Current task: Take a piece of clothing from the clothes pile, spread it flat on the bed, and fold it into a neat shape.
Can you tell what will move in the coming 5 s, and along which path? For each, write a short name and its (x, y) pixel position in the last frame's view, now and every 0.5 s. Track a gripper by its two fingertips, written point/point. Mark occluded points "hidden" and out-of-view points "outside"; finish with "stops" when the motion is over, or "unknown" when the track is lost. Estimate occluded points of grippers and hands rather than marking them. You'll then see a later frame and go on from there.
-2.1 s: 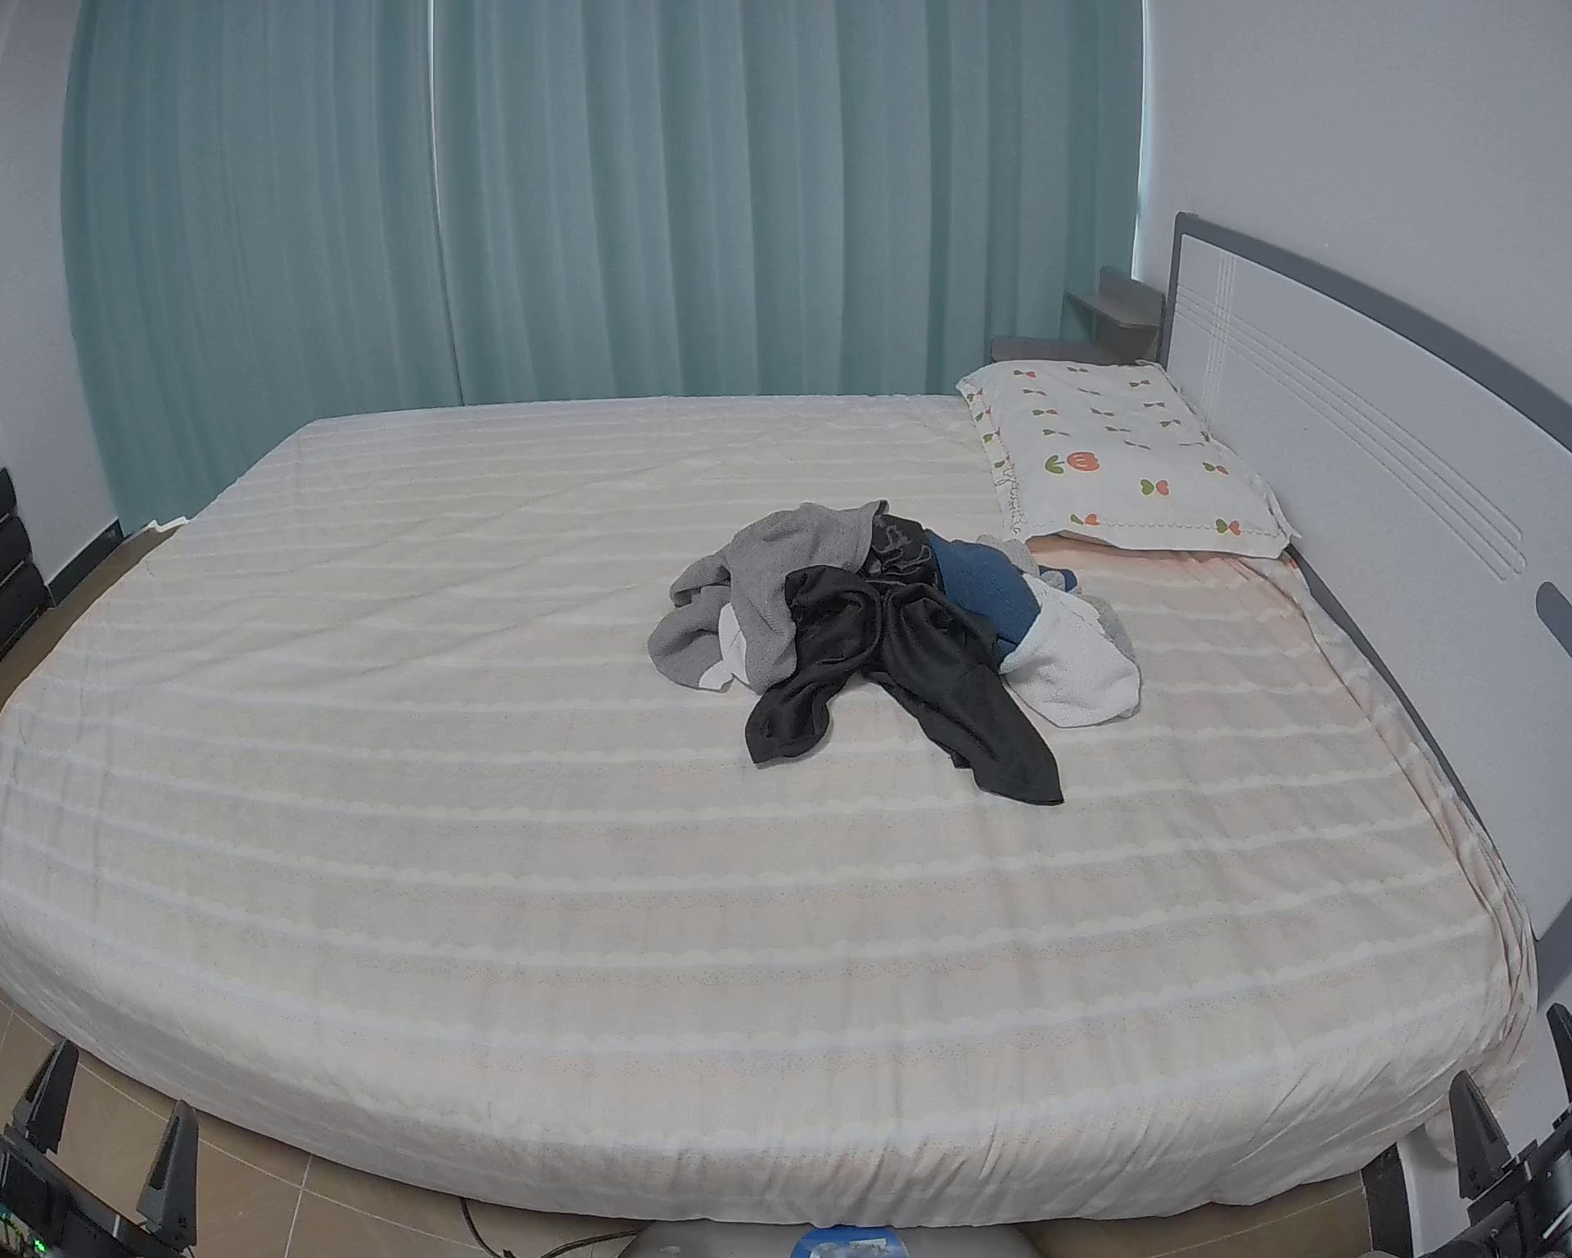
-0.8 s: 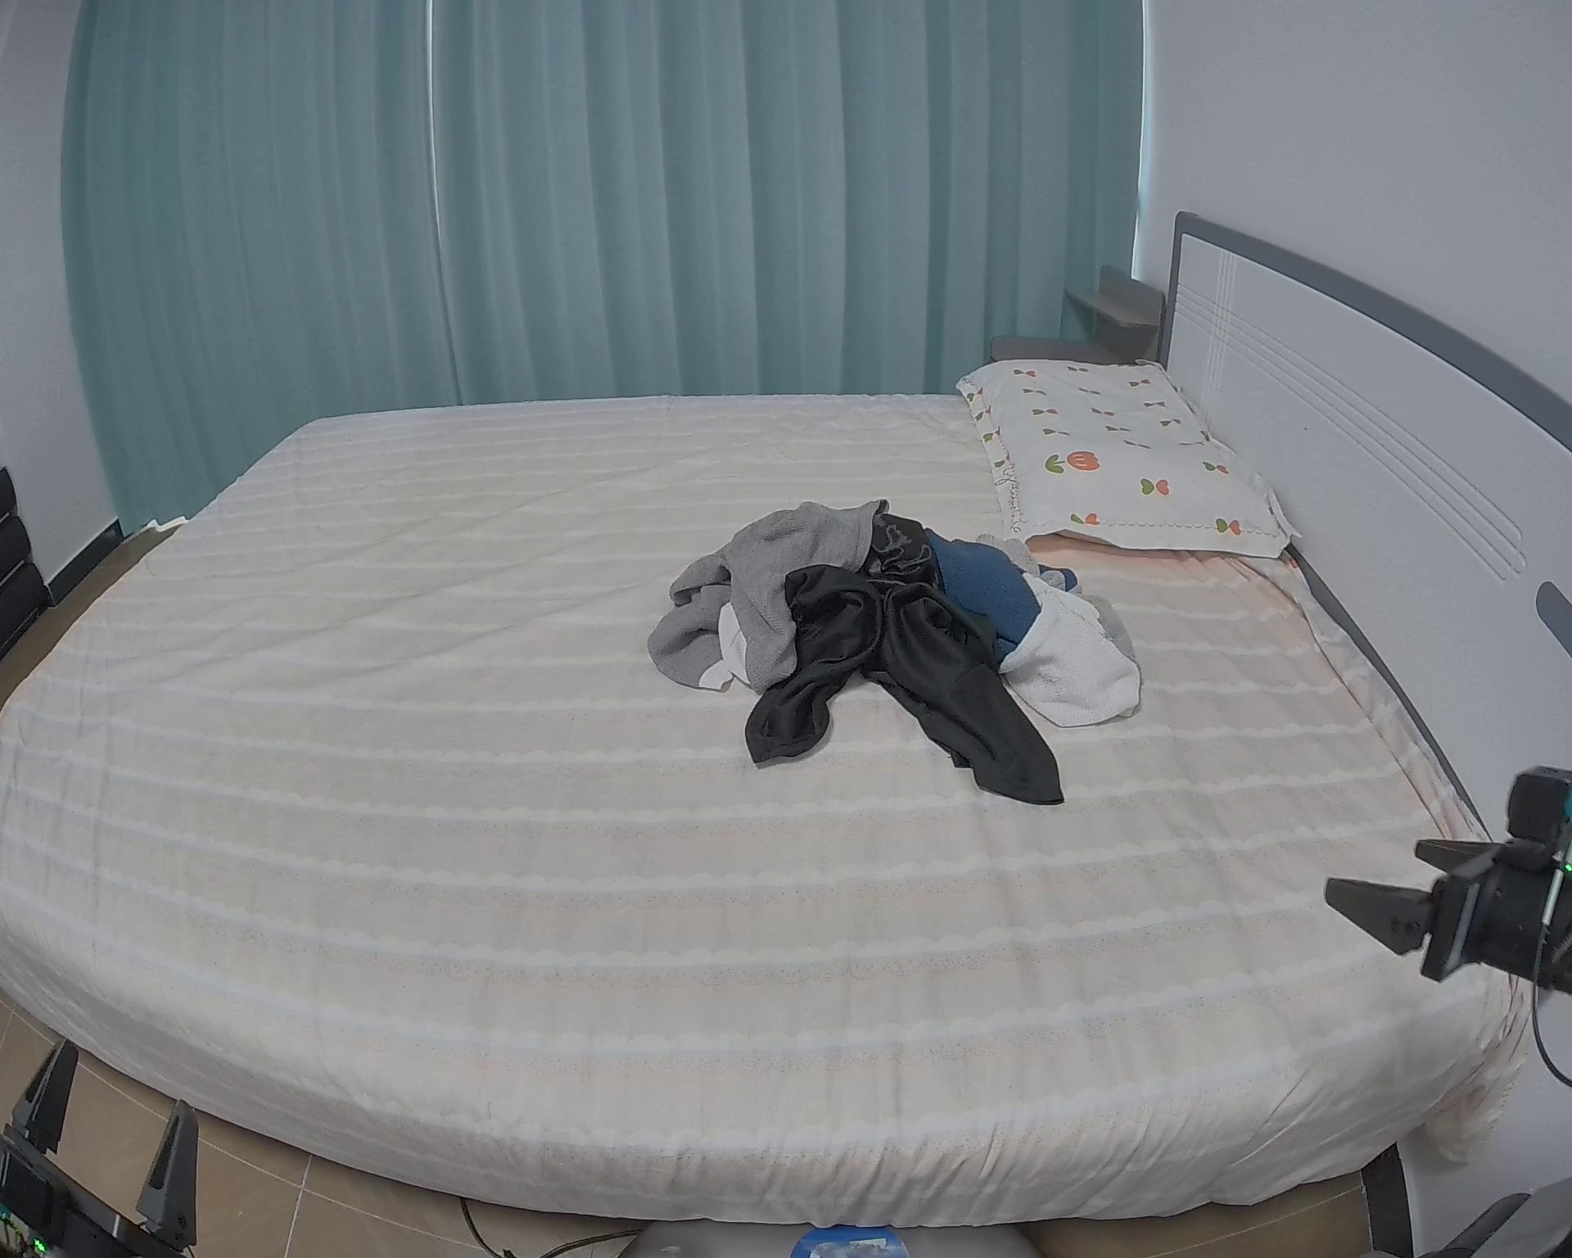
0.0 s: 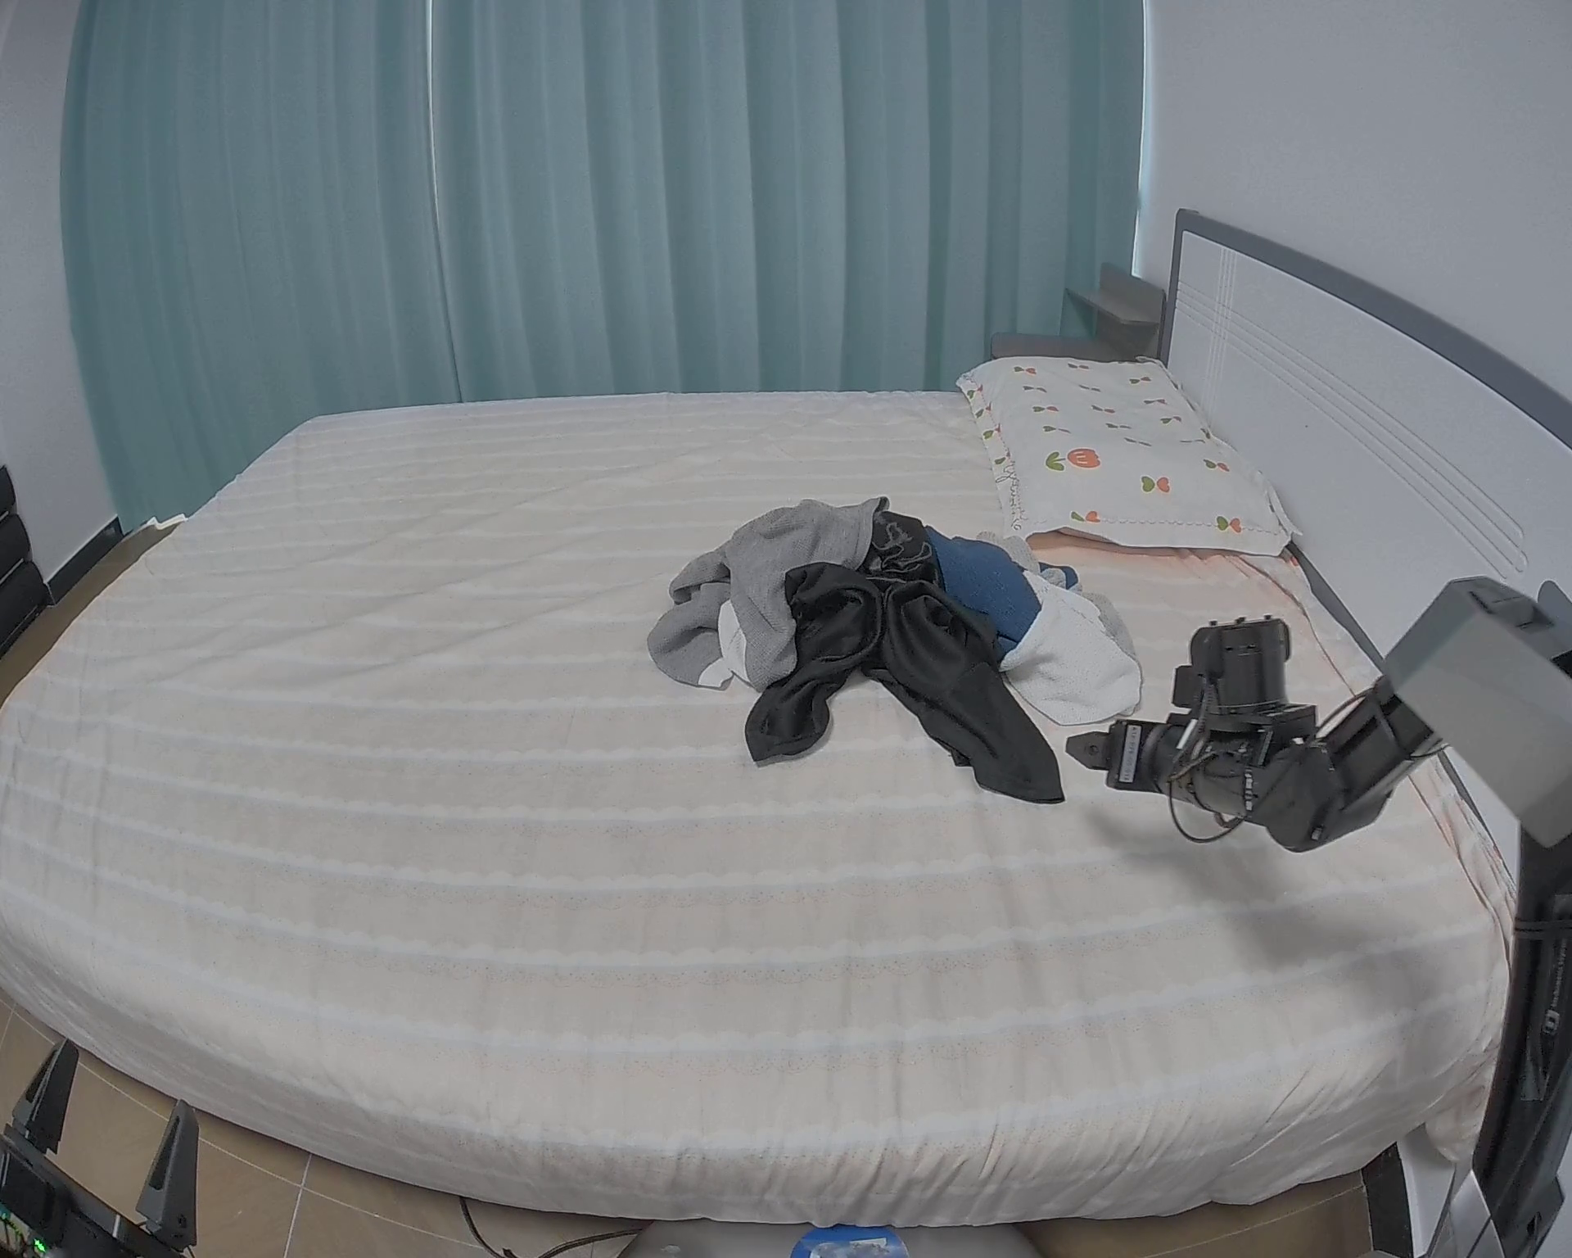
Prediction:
black shirt: (899, 666) (899, 666) (897, 663) (902, 671) (909, 685) (930, 714) (952, 743) (974, 724) (977, 723) (978, 722) (982, 711)
robot's left gripper: (75, 1047)/(186, 1107) (75, 1047)/(186, 1107) (75, 1047)/(186, 1107) (75, 1047)/(186, 1107) (75, 1047)/(186, 1107) (75, 1047)/(186, 1107) (76, 1047)/(187, 1107) (70, 1042)/(177, 1099) (68, 941)/(175, 998) (260, 889)/(375, 939) (536, 832)/(662, 864)
robot's right gripper: (1063, 730)/(1157, 741) (974, 756)/(1063, 770) (1005, 761)/(1013, 762) (1022, 761)/(1030, 762) (1018, 793)/(1025, 797) (1056, 658)/(1061, 665) (1105, 585)/(1109, 592) (1120, 484)/(1124, 493) (1103, 508)/(1107, 515) (1098, 524)/(1102, 532) (1105, 435)/(1108, 445)

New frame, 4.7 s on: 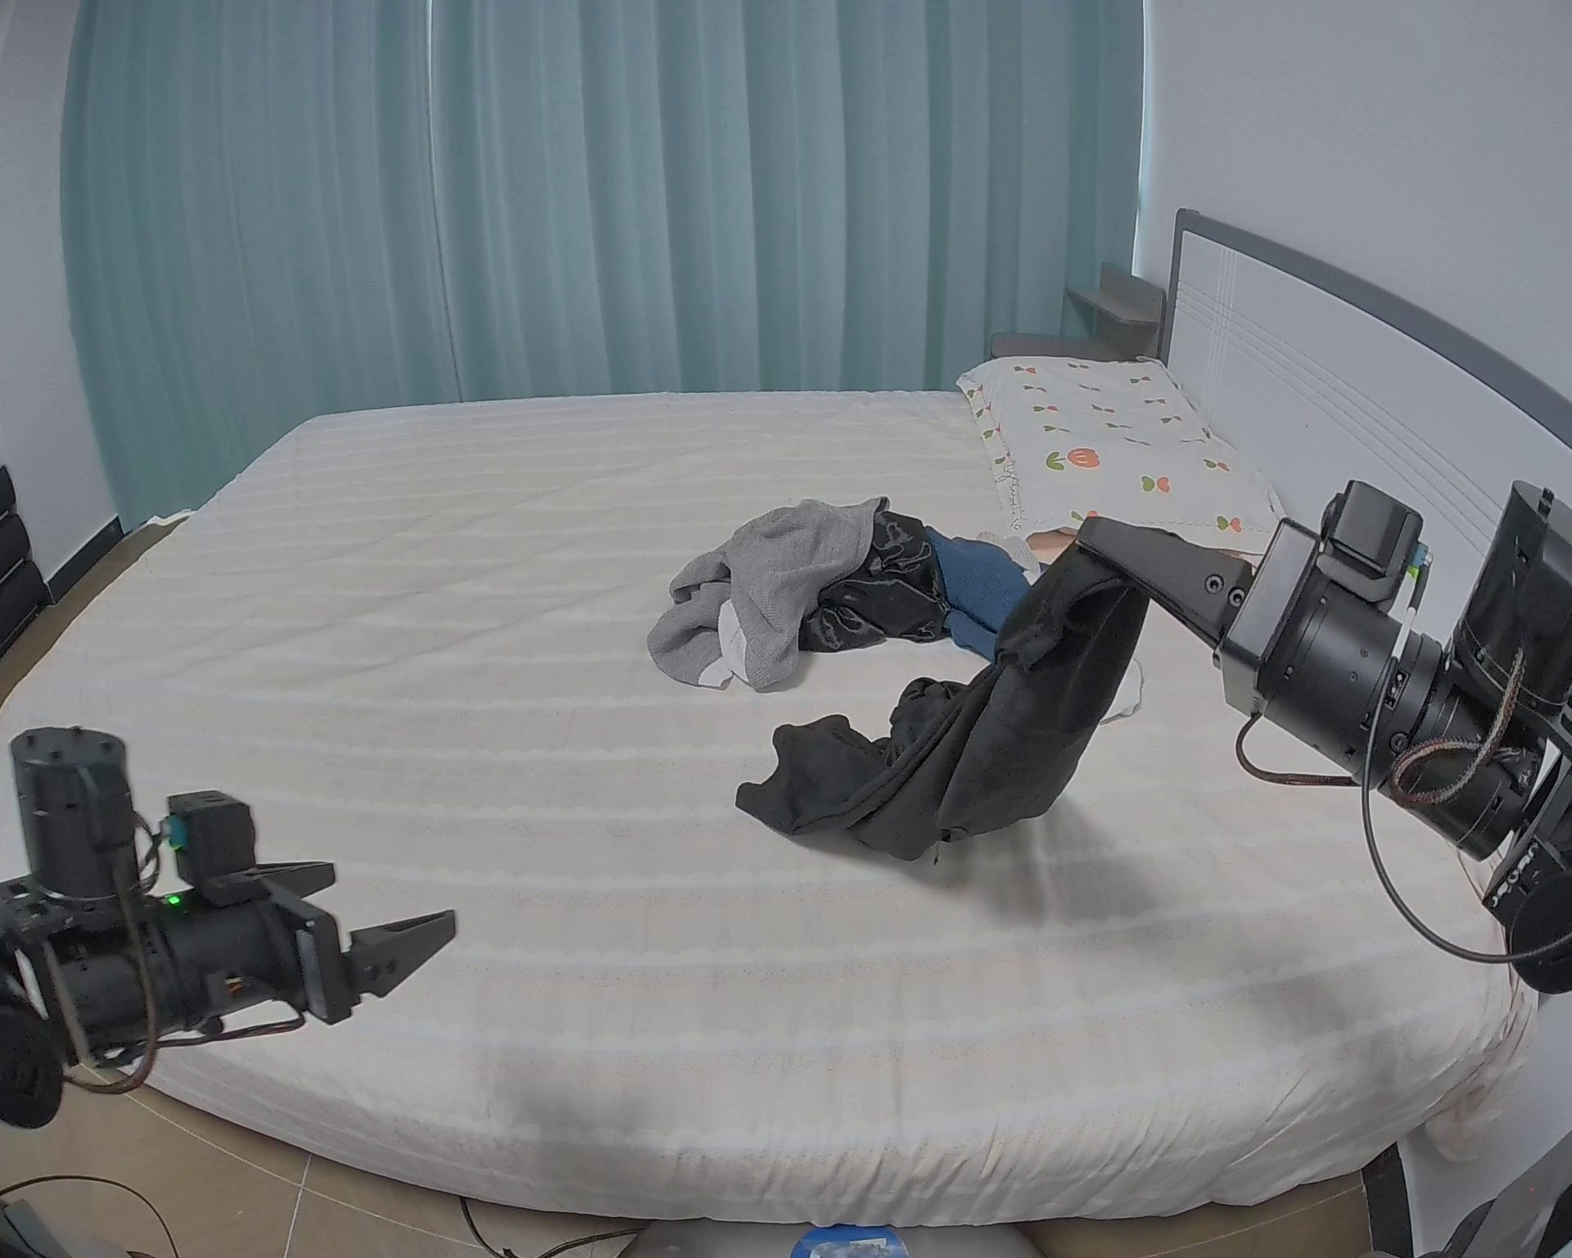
black shirt: (978, 722) (986, 703) (993, 687) (996, 684) (990, 700) (944, 701) (898, 702) (888, 731) (886, 766) (886, 793) (893, 789)
robot's left gripper: (360, 870)/(478, 917) (619, 825)/(744, 851) (688, 843)/(802, 862) (723, 819)/(807, 829) (741, 786)/(747, 786) (679, 659)/(686, 656) (619, 580)/(625, 575) (614, 707)/(619, 703) (639, 788)/(644, 784) (630, 787)/(635, 783) (610, 769)/(615, 764)
robot's right gripper: (1101, 500)/(1105, 508) (1106, 407)/(1109, 417) (1097, 389)/(1100, 399) (1096, 377)/(1100, 387) (1082, 422)/(1086, 431) (1039, 437)/(1045, 445) (1089, 354)/(1095, 363) (1032, 597)/(1039, 603) (1018, 625)/(1026, 631) (1041, 624)/(1049, 629) (1050, 624)/(1057, 630)

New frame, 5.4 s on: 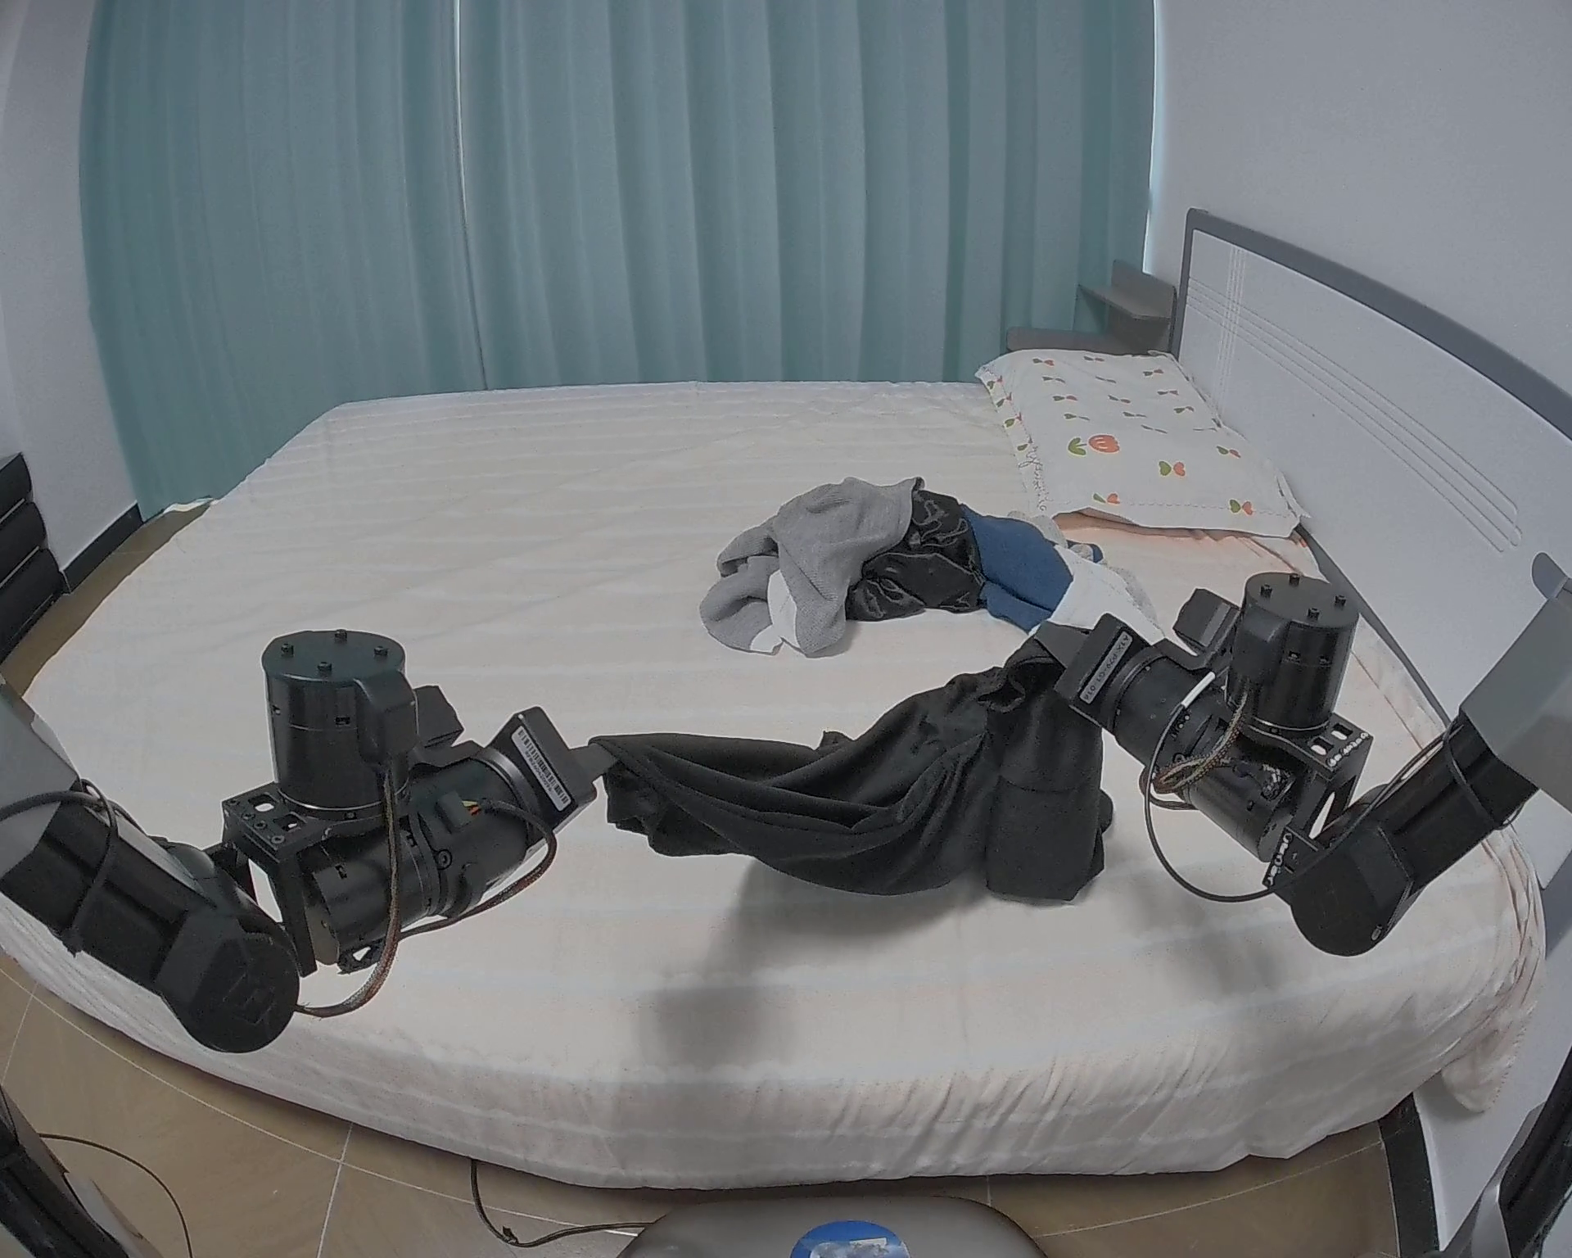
black shirt: (899, 786) (917, 780) (935, 773) (931, 776) (921, 782) (913, 789) (912, 801) (904, 791) (857, 691) (830, 625) (829, 723)
robot's left gripper: (604, 760)/(609, 756) (596, 758)/(601, 753) (566, 764)/(571, 759) (549, 742)/(554, 737) (530, 719)/(534, 713) (516, 702)/(520, 697) (509, 716)/(514, 711) (468, 750)/(472, 745) (375, 562)/(380, 555) (425, 379)/(430, 371) (509, 484)/(514, 478)
robot's right gripper: (1053, 613)/(1060, 619) (1058, 594)/(1065, 600) (1062, 587)/(1070, 593) (1066, 573)/(1072, 579) (1069, 570)/(1076, 576) (1064, 569)/(1071, 575) (1102, 597)/(1109, 603) (1179, 612)/(1184, 619) (1302, 328)/(1306, 339) (1233, 178)/(1239, 189) (1128, 326)/(1134, 334)

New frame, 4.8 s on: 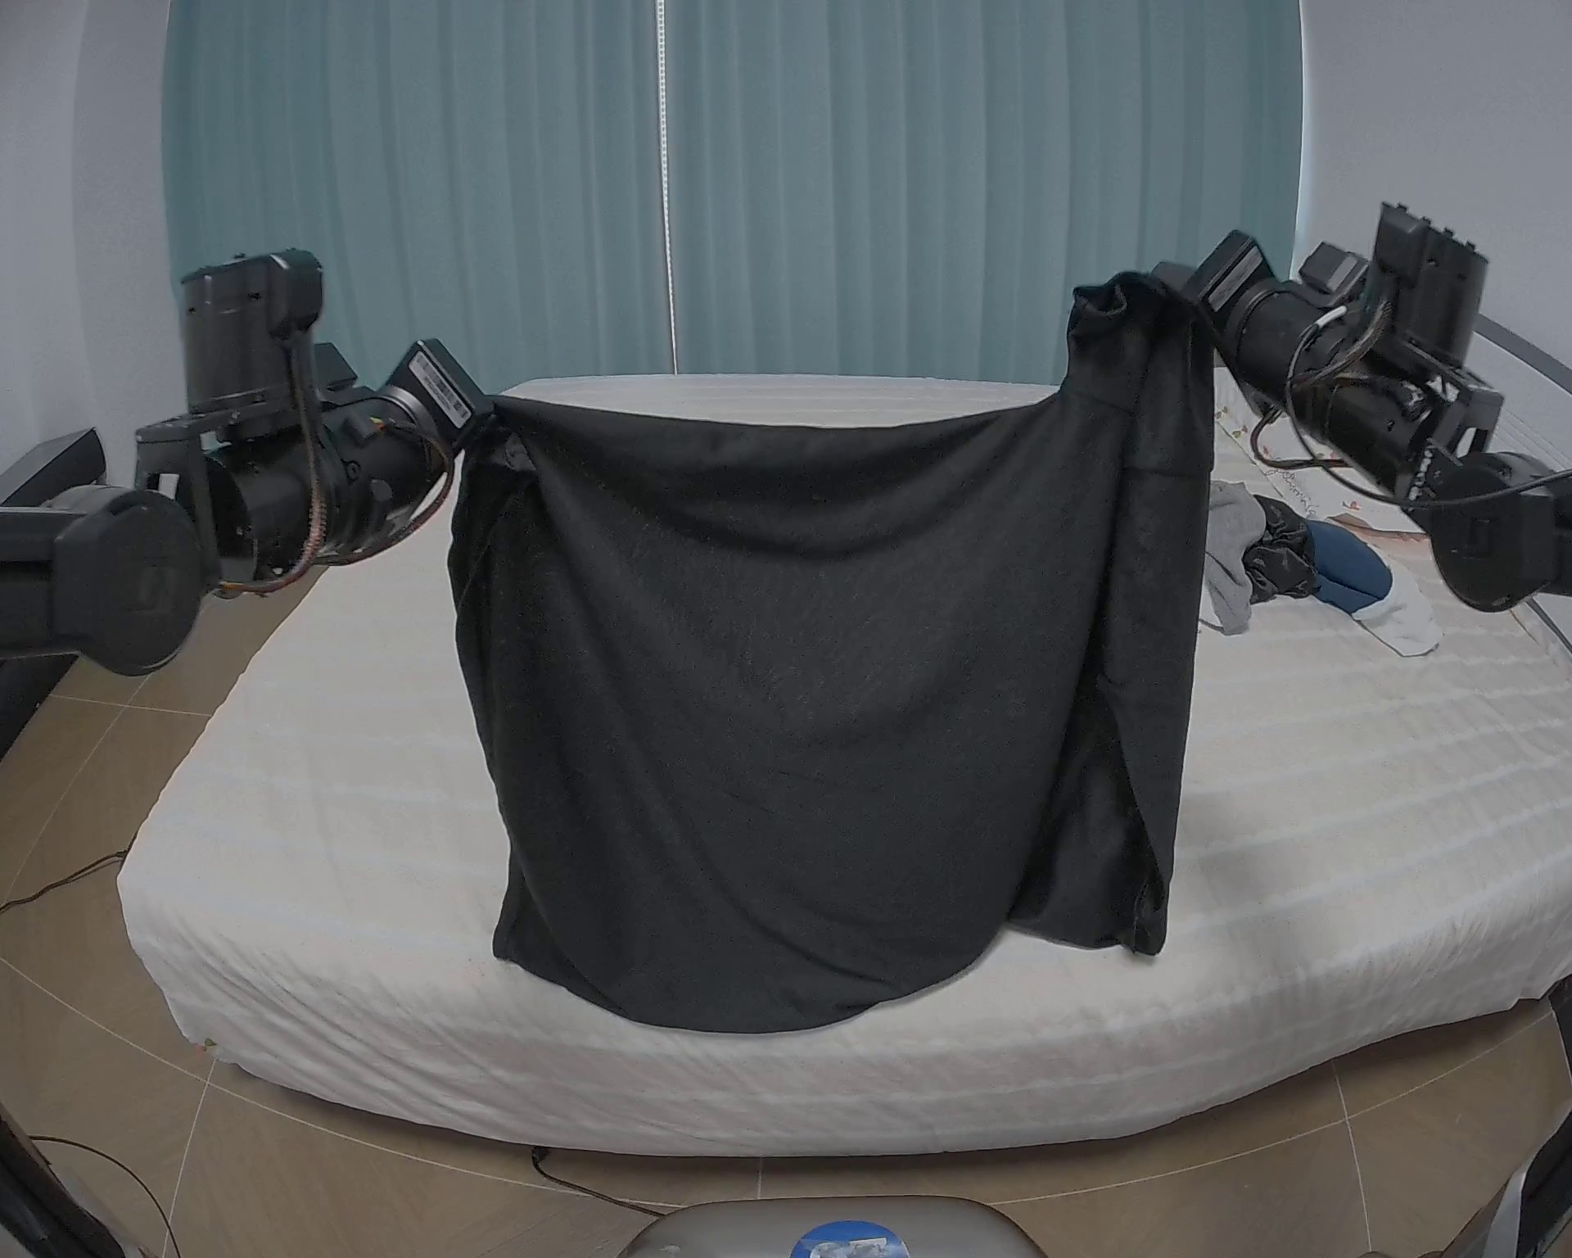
black shirt: (830, 681) (828, 786) (826, 844) (824, 903) (823, 961) (823, 961) (823, 961) (826, 957) (829, 954) (828, 936) (828, 862)
robot's left gripper: (491, 440)/(496, 434) (519, 569)/(524, 564) (558, 668)/(563, 664) (547, 742)/(617, 678) (510, 786)/(578, 711) (518, 850)/(571, 762) (506, 868)/(557, 779) (503, 875)/(554, 786) (506, 877)/(559, 789) (509, 907)/(565, 818) (490, 980)/(553, 893)
robot's right gripper: (1155, 282)/(1161, 291) (1099, 416)/(1105, 423) (1072, 574)/(1078, 580) (1032, 641)/(1102, 696) (1090, 672)/(1157, 728) (1042, 722)/(1116, 772) (1007, 774)/(1085, 802) (1091, 764)/(1096, 766) (1099, 741)/(1154, 777) (1113, 769)/(1179, 822) (1127, 826)/(1194, 877)

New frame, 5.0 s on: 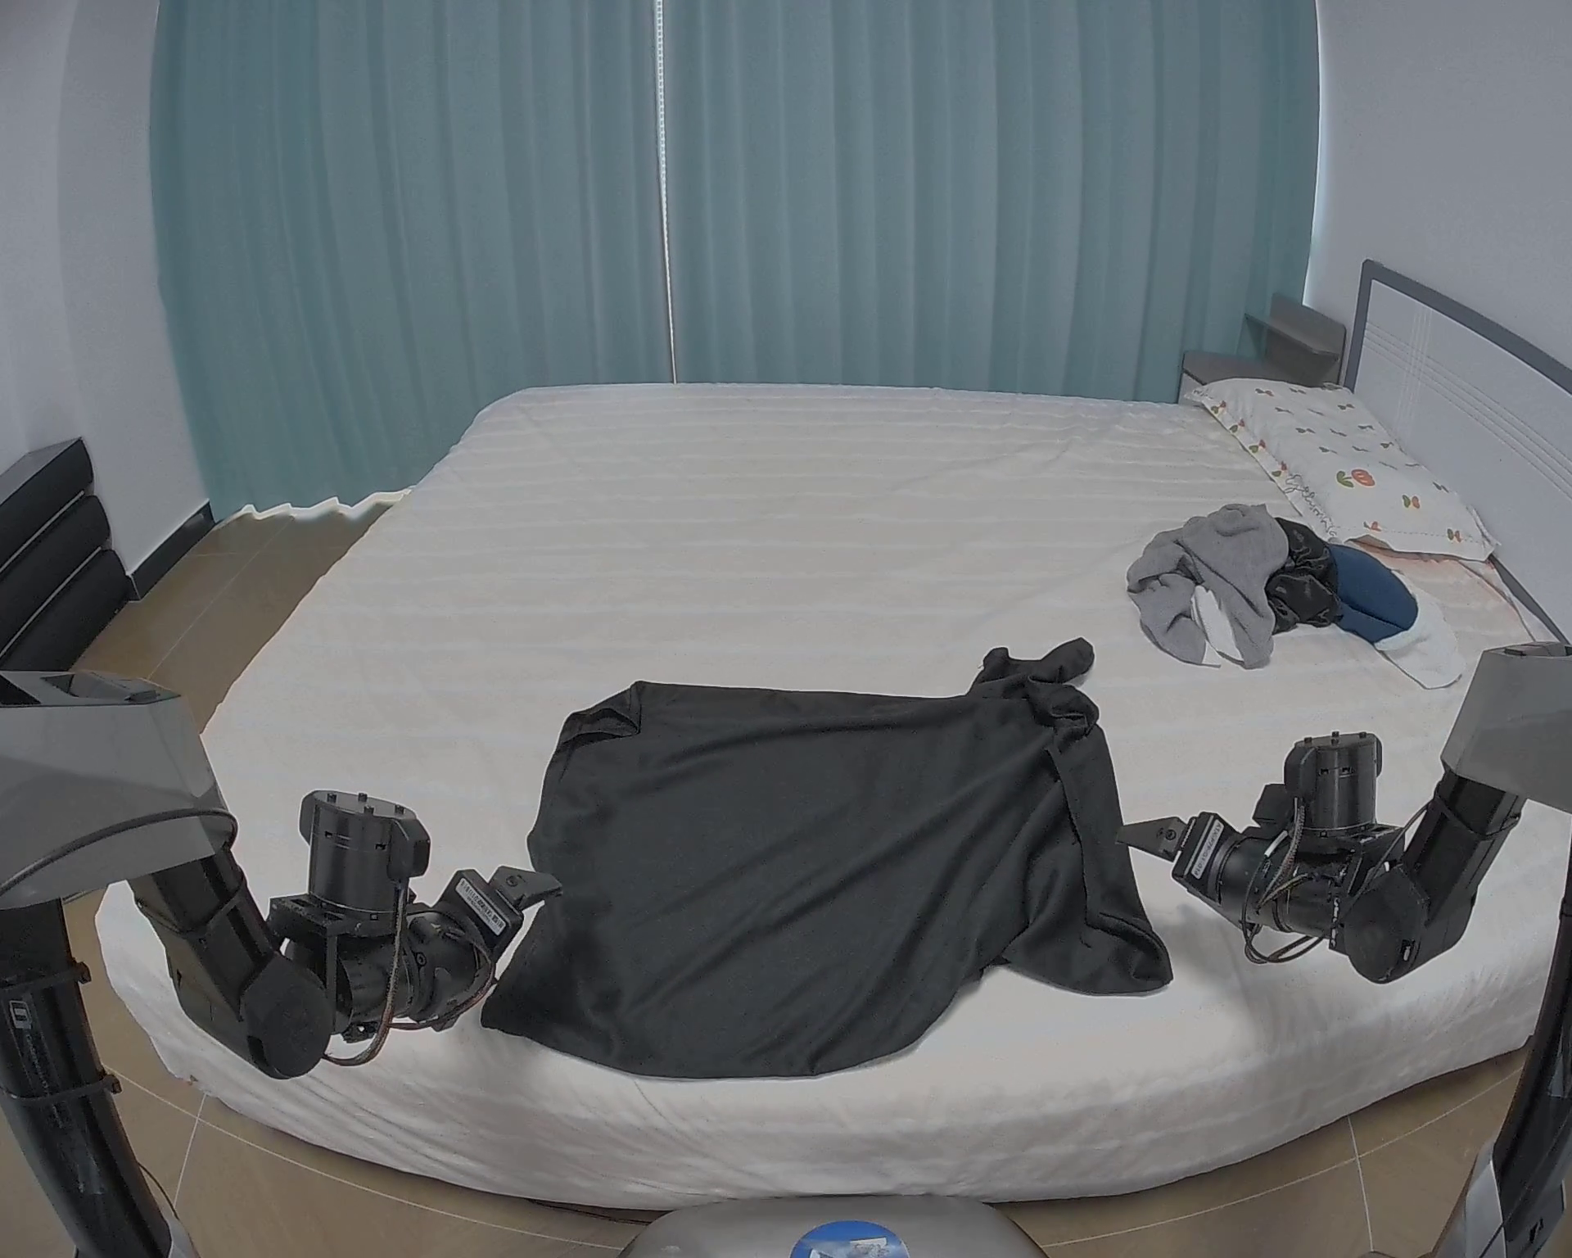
black shirt: (828, 862) (828, 845) (828, 843) (833, 842) (844, 841) (850, 843) (850, 841) (850, 833) (851, 822) (852, 811) (850, 808)
robot's left gripper: (490, 980)/(553, 893) (491, 994)/(555, 910) (494, 990)/(557, 906) (494, 988)/(557, 905) (494, 997)/(559, 918) (490, 1003)/(566, 934) (536, 976)/(545, 968) (473, 879)/(476, 875) (454, 844)/(458, 839) (444, 810)/(447, 805) (445, 797)/(447, 792)
robot's right gripper: (1127, 826)/(1194, 877) (1107, 858)/(1182, 902) (1126, 890)/(1146, 897) (1205, 866)/(1209, 868) (1254, 852)/(1258, 853) (1220, 842)/(1298, 866) (1202, 830)/(1274, 857) (1178, 861)/(1250, 888) (1194, 872)/(1199, 874) (1183, 778)/(1186, 781) (1165, 692)/(1168, 695)

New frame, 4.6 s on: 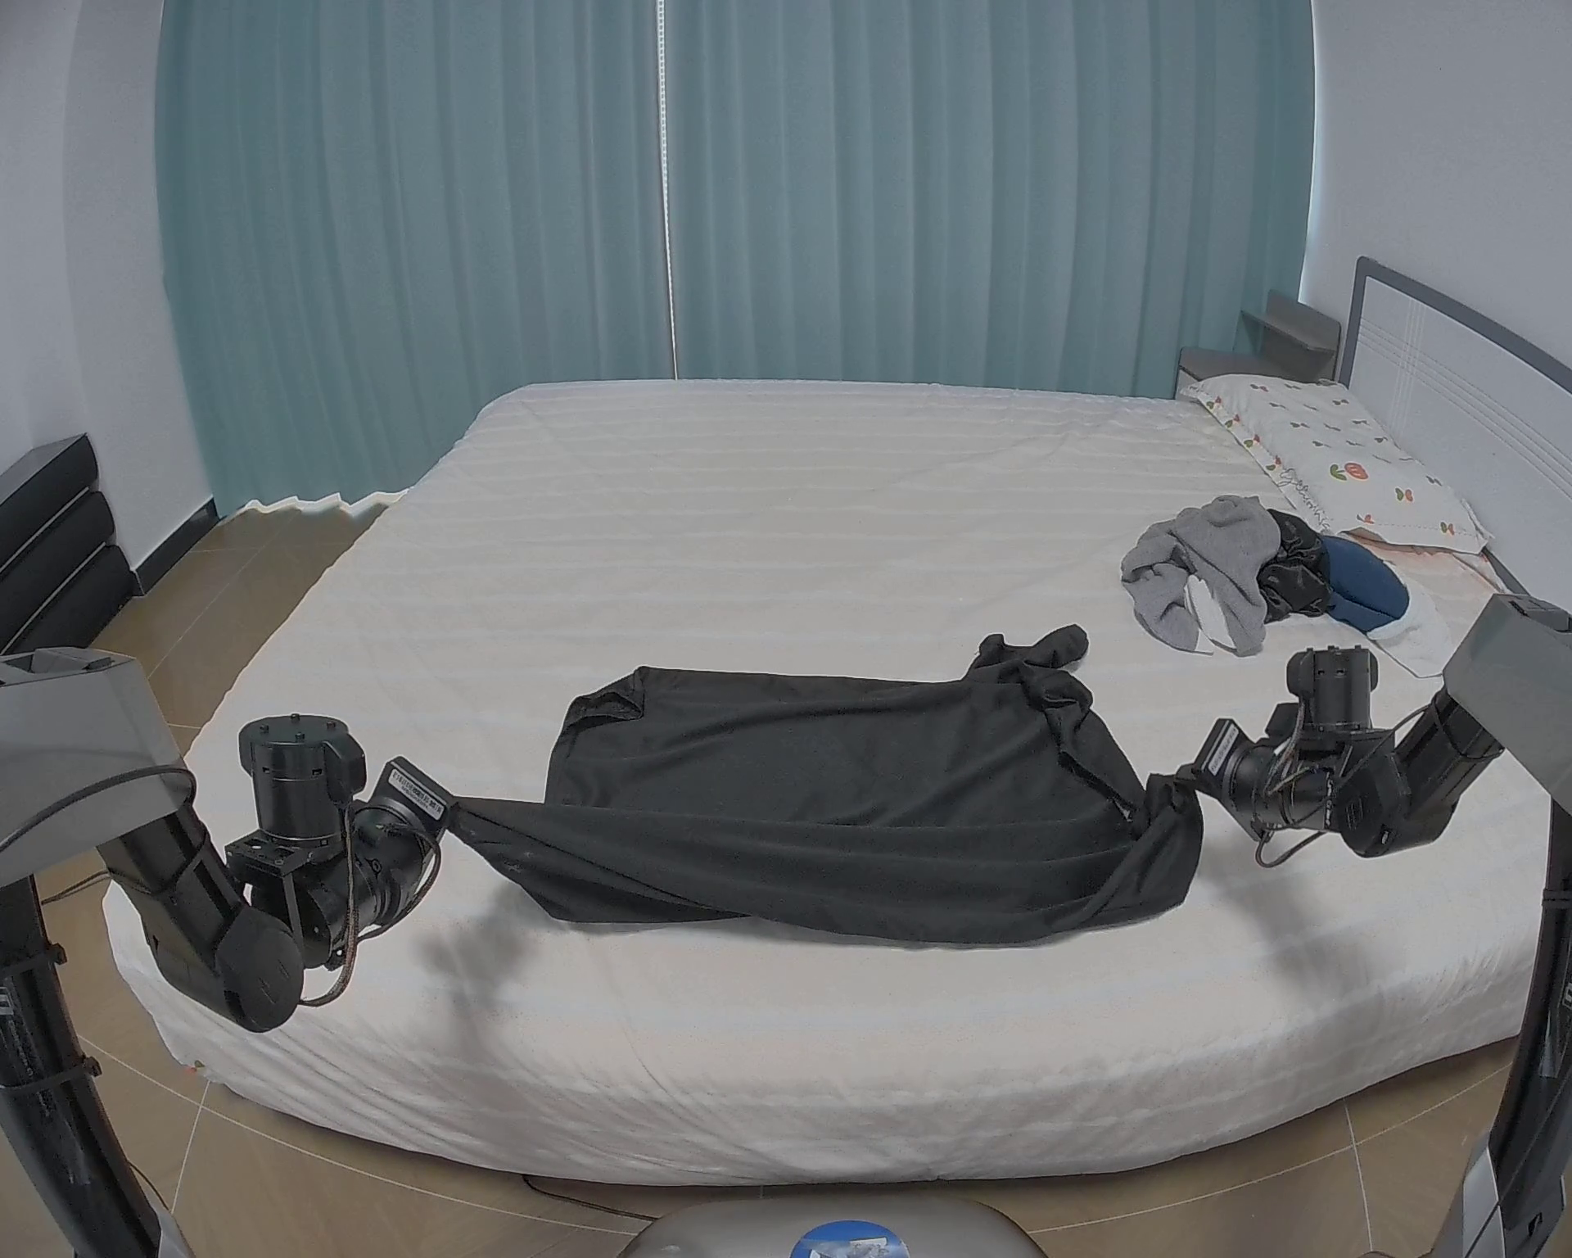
black shirt: (852, 808) (850, 808) (847, 808) (845, 808) (834, 795) (833, 794) (835, 799) (842, 811) (848, 823) (857, 843) (865, 866)
robot's left gripper: (443, 803)/(446, 798) (446, 800)/(448, 794) (450, 810)/(452, 805) (448, 807)/(451, 801) (446, 804)/(448, 799) (447, 809)/(449, 804) (447, 812)/(449, 807) (447, 813)/(449, 808) (448, 872)/(452, 868) (451, 992)/(456, 990) (453, 1022)/(475, 1015)
robot's right gripper: (1182, 753)/(1185, 756) (1158, 703)/(1164, 710) (1115, 785)/(1180, 818) (1123, 764)/(1127, 766) (1111, 669)/(1134, 691) (1100, 700)/(1158, 756) (1108, 800)/(1171, 844) (1110, 836)/(1128, 847) (1181, 867)/(1185, 869) (1229, 957)/(1232, 958) (1200, 966)/(1256, 983)

